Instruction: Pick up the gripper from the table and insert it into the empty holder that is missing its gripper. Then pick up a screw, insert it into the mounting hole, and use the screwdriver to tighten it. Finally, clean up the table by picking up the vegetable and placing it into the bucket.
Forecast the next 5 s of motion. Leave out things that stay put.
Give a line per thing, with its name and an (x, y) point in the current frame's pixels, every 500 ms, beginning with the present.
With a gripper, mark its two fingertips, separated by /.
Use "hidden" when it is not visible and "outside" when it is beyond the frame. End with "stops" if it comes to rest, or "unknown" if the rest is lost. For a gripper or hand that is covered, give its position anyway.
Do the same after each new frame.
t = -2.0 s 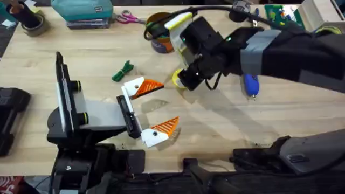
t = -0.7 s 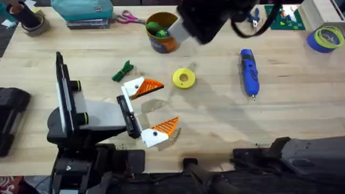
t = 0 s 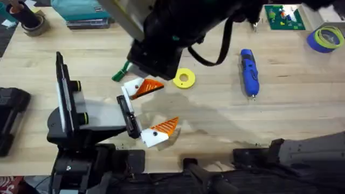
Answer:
right gripper: (133, 71)/(135, 68) (134, 79)/(135, 76) (135, 85)/(137, 82) (135, 87)/(137, 84) stops

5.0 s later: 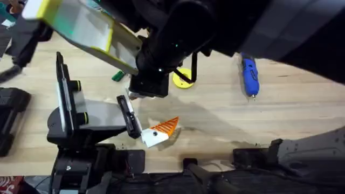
right gripper: (136, 88)/(138, 86) (136, 89)/(138, 86) (136, 88)/(138, 86) (137, 88)/(138, 86) (138, 89)/(139, 86) (139, 89)/(140, 87) (138, 89)/(140, 87) (137, 89)/(139, 86) (137, 89)/(139, 86) (138, 91)/(141, 79) (138, 93)/(144, 73)

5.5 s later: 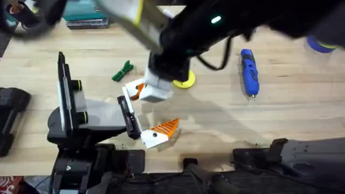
small black screw: (137, 87) (137, 87) (137, 87) (138, 90) (140, 96) (143, 102) stops
left gripper: (164, 87)/(179, 118) (164, 87)/(179, 118) (164, 87)/(179, 118) (166, 89)/(178, 116) (168, 94)/(175, 109) (171, 99)/(172, 103) stops
right gripper: (139, 95)/(147, 66) (163, 94)/(166, 62) (186, 93)/(185, 58) (200, 93)/(196, 56) (199, 92)/(196, 57) (199, 92)/(195, 57) (208, 63)/(223, 39) (241, 39)/(261, 27) (254, 41)/(274, 35) (245, 53)/(269, 50) (237, 66)/(265, 65)

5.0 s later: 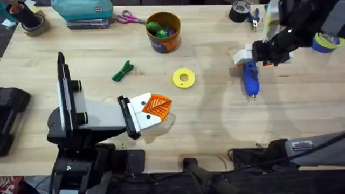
blue electric screwdriver: (250, 73) (250, 73) (250, 73) (250, 73) hidden hidden hidden hidden hidden (167, 18) (149, 35)
right gripper: (237, 66)/(265, 65) (238, 67)/(262, 66) (239, 68)/(260, 67) (240, 69)/(258, 67) outside outside outside outside outside outside (134, 11)/(139, 0)

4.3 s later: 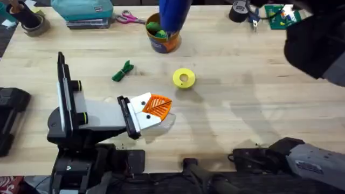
blue electric screwdriver: (174, 11) (156, 28) (136, 39) (122, 46) (115, 50) (112, 54) (113, 58) (115, 61) stops
right gripper: outside (134, 11)/(139, 0) (119, 25)/(128, 2) (113, 57)/(120, 20) (109, 68)/(114, 30) (107, 71)/(110, 35) (107, 72)/(110, 36) (108, 73)/(111, 38) stops

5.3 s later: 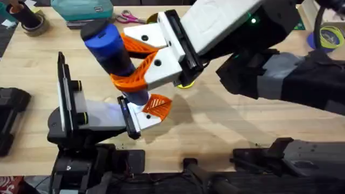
blue electric screwdriver: (116, 63) (120, 66) (121, 67) (121, 64) (118, 58) (116, 59) (116, 59) (122, 38) (131, 33) (122, 37) (126, 43)
right gripper: (110, 74)/(112, 40) (115, 79)/(116, 44) (117, 80)/(118, 45) (115, 76)/(117, 42) (111, 68)/(114, 36) (110, 70)/(113, 36) (110, 70)/(113, 36) (109, 35)/(116, 4) (105, 2)/(119, 0) (101, 24)/(111, 1) (114, 45)/(122, 15)

